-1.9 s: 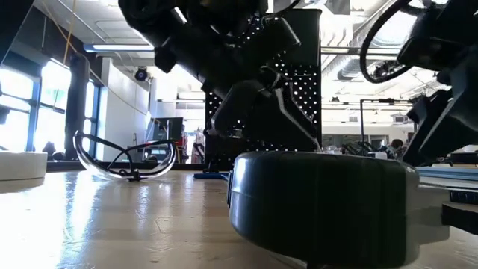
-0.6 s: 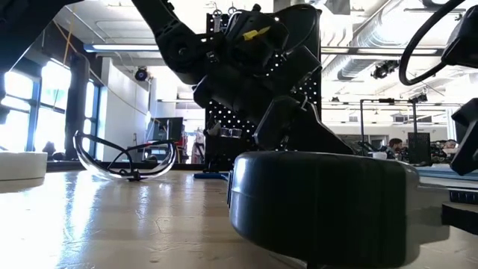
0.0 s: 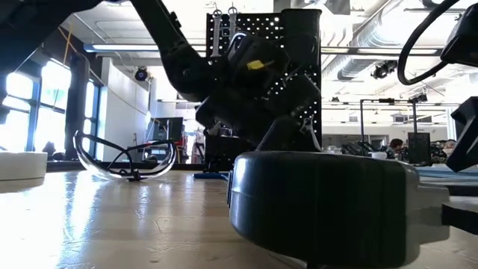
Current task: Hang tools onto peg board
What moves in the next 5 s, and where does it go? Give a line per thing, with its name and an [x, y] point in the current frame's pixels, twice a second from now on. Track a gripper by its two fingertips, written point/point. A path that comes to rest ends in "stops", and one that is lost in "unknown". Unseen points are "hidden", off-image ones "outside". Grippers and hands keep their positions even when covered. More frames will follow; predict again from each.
left gripper: [332, 185]/[344, 178] [332, 188]/[344, 180] [331, 188]/[343, 181] [331, 188]/[343, 181] [331, 188]/[343, 181] [331, 188]/[343, 181] [331, 188]/[343, 180] [331, 186]/[343, 179] [331, 186]/[343, 178] [331, 185]/[343, 178] [327, 169]/[336, 163]
right gripper: [446, 164]/[454, 172] [452, 169]/[462, 177] [466, 160]/[475, 171] outside [395, 147]/[415, 173] [400, 157]/[413, 173] [423, 140]/[448, 146] [407, 169]/[448, 191] [369, 165]/[403, 184] [334, 150]/[358, 164] [342, 159]/[382, 171]

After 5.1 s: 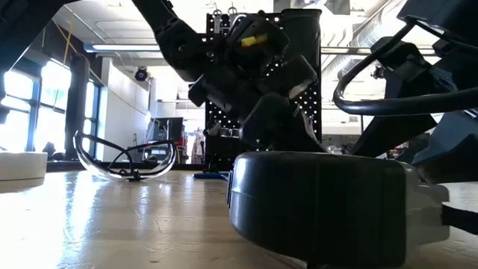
left gripper: [326, 164]/[335, 159] [321, 179]/[336, 173] [321, 179]/[336, 173] [321, 179]/[336, 173] [320, 178]/[335, 172] [314, 169]/[325, 164] [311, 170]/[322, 165] [310, 177]/[324, 171] [309, 180]/[324, 174] stops
right gripper: [344, 161]/[388, 173] [350, 169]/[400, 184] [332, 172]/[366, 183] [321, 180]/[344, 187] [317, 183]/[329, 188] [332, 181]/[344, 187] [350, 173]/[367, 179] [335, 173]/[356, 179] [324, 176]/[345, 182] [316, 181]/[335, 186] [303, 184]/[317, 189]

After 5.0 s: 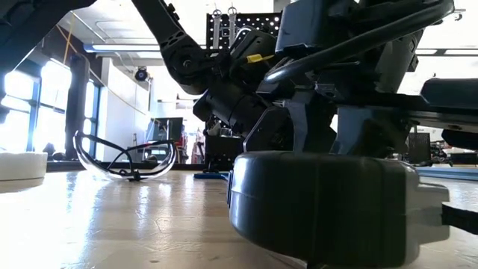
black-handled pliers: hidden hidden [293, 124] [299, 61] hidden hidden hidden hidden hidden [361, 36] [295, 55]
left gripper: [308, 182]/[323, 177] [300, 172]/[313, 167] [284, 144]/[292, 140] [260, 96]/[265, 92] [227, 27]/[233, 24] [261, 46]/[266, 40] [224, 27]/[229, 21] outside [123, 2]/[129, 0] [140, 40]/[143, 35] [145, 57]/[148, 52]
right gripper: [303, 184]/[317, 189] [297, 169]/[309, 174] [298, 130]/[309, 136] [297, 78]/[308, 84] outside outside outside outside outside [347, 31]/[357, 34] [290, 54]/[302, 60]

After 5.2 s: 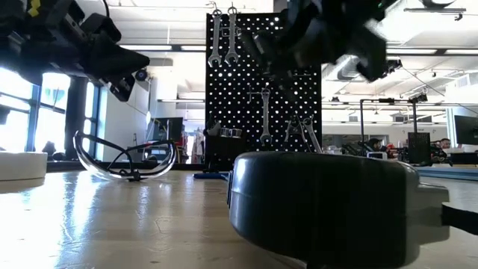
black-handled pliers: [269, 63] [217, 71] [191, 74] [190, 78] [197, 83] [195, 91] [196, 89] [196, 78] [186, 52] [199, 52] [236, 78]
left gripper: [147, 64]/[150, 59] [159, 74]/[159, 67] [177, 87]/[167, 67] [194, 85]/[188, 60] [209, 91]/[205, 64] [210, 95]/[208, 79] [210, 90]/[209, 79] [207, 78]/[208, 70] [198, 54]/[199, 48] [209, 57]/[210, 51] [247, 83]/[248, 76]
right gripper: [267, 63]/[279, 70] [216, 75]/[224, 85] [185, 74]/[191, 91] [181, 76]/[188, 93] [190, 79]/[198, 94] [192, 86]/[201, 98] [228, 80]/[236, 90] [277, 72]/[284, 81] [332, 67]/[340, 75] [359, 49]/[366, 58] [359, 43]/[366, 53]

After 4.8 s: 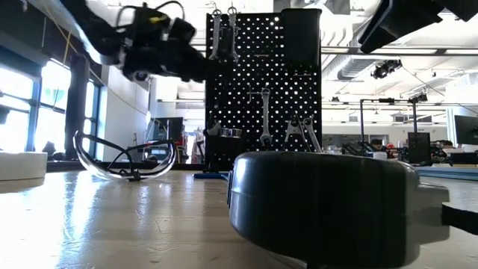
black-handled pliers: [221, 66] [244, 85] [246, 91] [246, 95] [248, 94] [248, 92] [249, 91] [248, 91] [248, 92] [249, 89] [250, 87]
left gripper: [230, 74]/[231, 67] [256, 88]/[257, 82] [257, 93]/[257, 86] [257, 98]/[257, 91] [257, 97]/[258, 91] [258, 95]/[258, 88] [258, 92]/[259, 86] [258, 93]/[259, 86] [258, 94]/[259, 87] [259, 90]/[260, 84] [259, 88]/[260, 81]
right gripper: [358, 43]/[365, 53] [361, 47]/[368, 57] [362, 53]/[368, 64] stops

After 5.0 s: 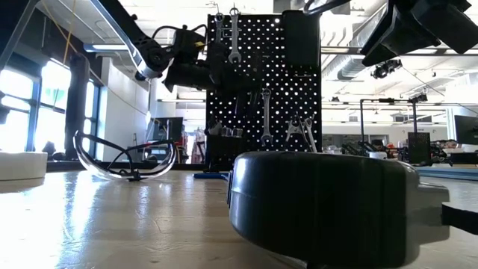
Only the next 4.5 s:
right gripper: [361, 54]/[365, 65] [361, 54]/[365, 65] [360, 54]/[365, 66] [358, 54]/[363, 67] [358, 55]/[363, 68] [358, 56]/[364, 69] [359, 57]/[364, 70] [363, 64]/[368, 77] stops

